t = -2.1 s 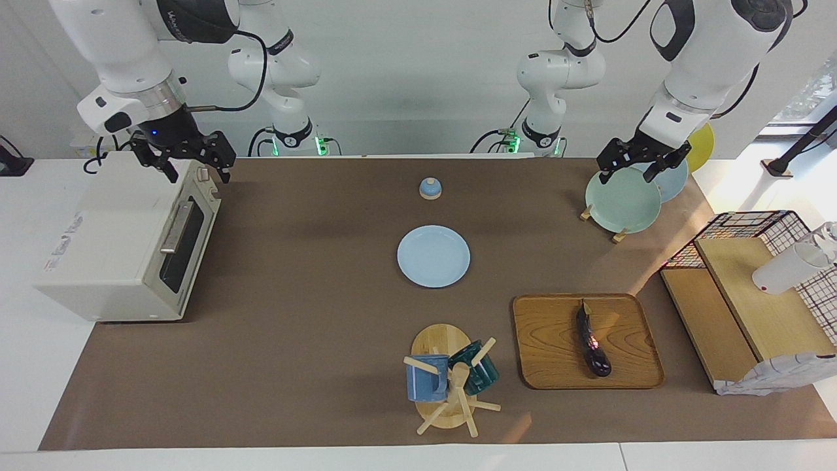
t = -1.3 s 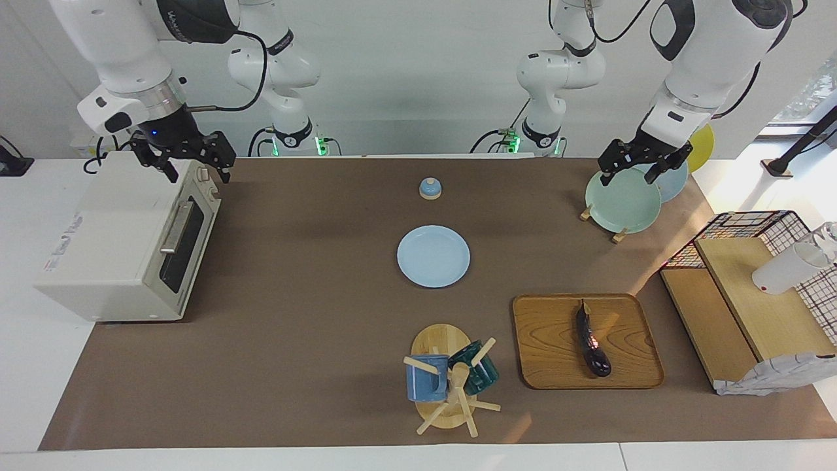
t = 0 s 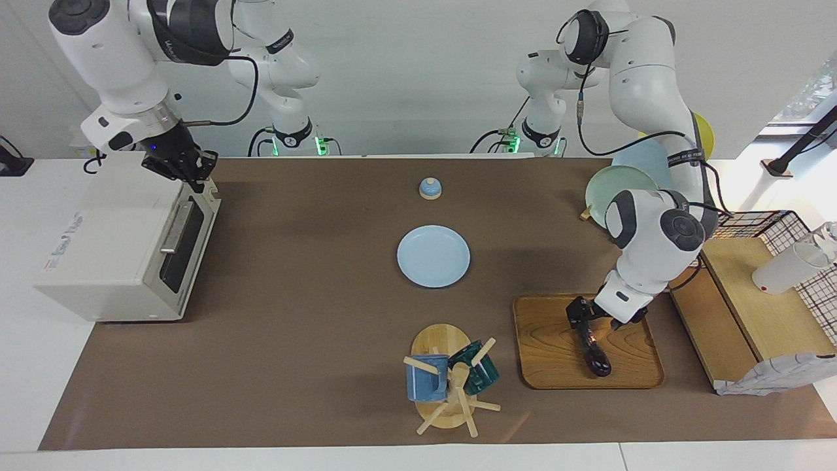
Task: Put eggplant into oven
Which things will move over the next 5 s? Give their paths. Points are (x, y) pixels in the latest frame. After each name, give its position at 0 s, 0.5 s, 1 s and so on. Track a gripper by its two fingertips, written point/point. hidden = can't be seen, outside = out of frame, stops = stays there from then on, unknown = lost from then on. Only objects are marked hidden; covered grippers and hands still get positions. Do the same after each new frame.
dark purple eggplant: (592, 343) (592, 343) (592, 343) (592, 336) (569, 308) (503, 271) (441, 252) (438, 254) stops
oven door with glass window: (186, 245) (186, 245) (186, 245) (188, 245) (200, 251) (220, 262) (225, 264) stops
robot's left gripper: (577, 326)/(615, 326) (576, 333)/(614, 336) (572, 333)/(605, 336) (584, 331)/(595, 332) (558, 288)/(570, 289) (471, 253)/(483, 253) (430, 245)/(440, 246) (425, 248)/(435, 249) (423, 252)/(438, 253) (459, 254)/(495, 255) (552, 252)/(592, 253)
robot's right gripper: (199, 190)/(199, 190) (184, 211)/(184, 211) (178, 221)/(178, 221) (186, 224)/(186, 224) (232, 241)/(232, 241) (264, 267)/(264, 267) (280, 273)/(280, 273) (299, 269)/(308, 270) (290, 267)/(326, 267) (304, 265)/(341, 263) (379, 252)/(418, 250)

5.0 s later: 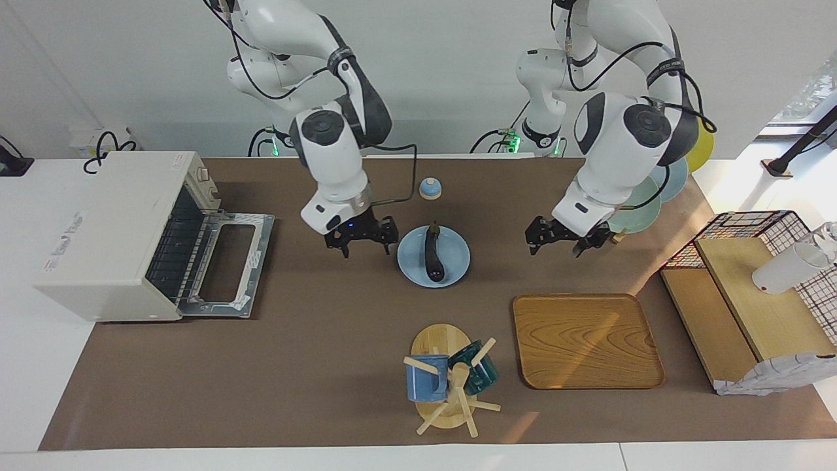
dark purple eggplant: (433, 255) (433, 255) (433, 255) (433, 255) (432, 255) (417, 259) (372, 267) (295, 265) (197, 247) (174, 248) (174, 250)
light blue plate: (433, 256) (433, 256) (433, 256) (433, 256) (432, 256) (416, 259) (370, 266) (294, 262) (203, 244) (187, 244) (187, 246)
robot's left gripper: (551, 252)/(591, 253) (581, 227)/(623, 228) (590, 225)/(632, 226) (590, 224)/(632, 224) (596, 220)/(638, 220) (595, 207)/(637, 207) (591, 197)/(633, 197) stops
robot's right gripper: (377, 252)/(416, 250) (455, 253)/(491, 251) (450, 264)/(478, 263) (454, 261)/(477, 259) (464, 259)/(465, 259) (448, 256)/(449, 256) (389, 265)/(390, 265) (270, 258)/(271, 258) (224, 227)/(225, 227) (228, 234)/(229, 234) (226, 239)/(227, 239)

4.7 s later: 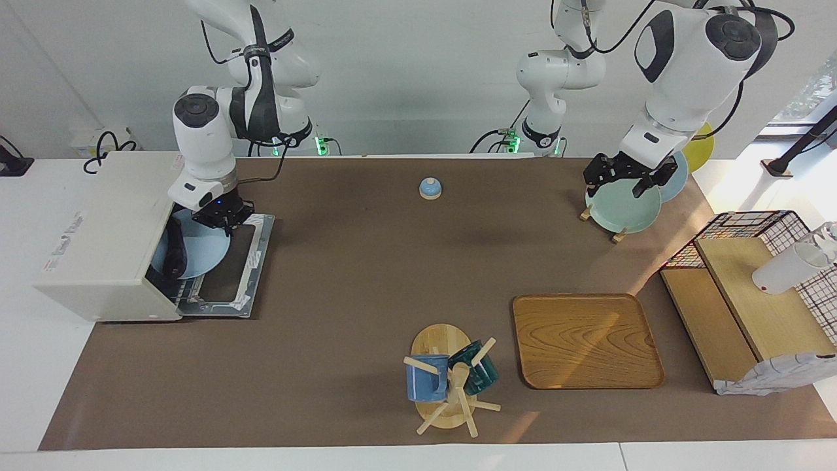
dark purple eggplant: (174, 249) (174, 251) (175, 252) (175, 253) (175, 253) (175, 253) (175, 253) (158, 253) hidden hidden hidden
light blue plate: (188, 245) (187, 247) (188, 247) (188, 247) (188, 247) (188, 247) (188, 247) (172, 244) (165, 244) stops
oven door with glass window: (226, 264) (226, 264) (226, 264) (226, 264) (226, 264) (226, 264) (226, 264) (203, 251) (193, 247) (187, 245) (186, 245)
robot's right gripper: (228, 236)/(230, 236) (225, 240)/(228, 239) (253, 241)/(255, 241) (276, 261)/(276, 261) (276, 260)/(276, 260) (269, 260)/(269, 260) (266, 258)/(267, 258) (232, 240)/(232, 240) (181, 224)/(182, 224) (171, 191)/(185, 190) (161, 179)/(205, 177)

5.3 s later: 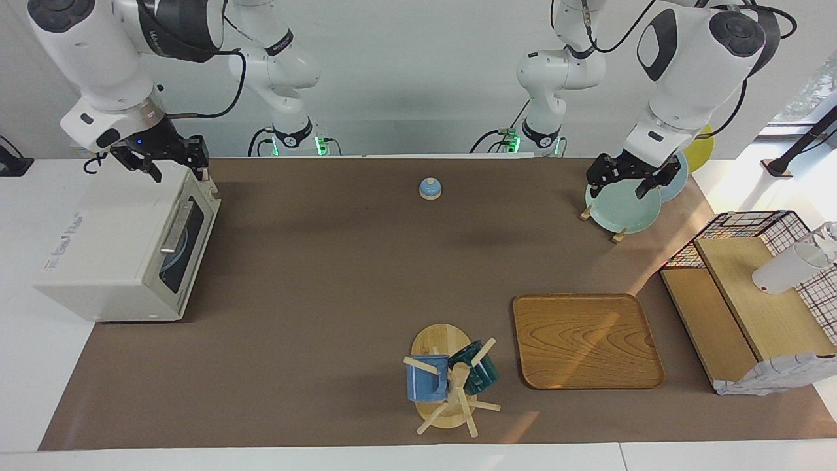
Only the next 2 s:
robot's right gripper: (161, 180)/(209, 176) (169, 177)/(217, 174) (168, 179)/(217, 175) (172, 180)/(220, 176) (181, 181)/(229, 176)

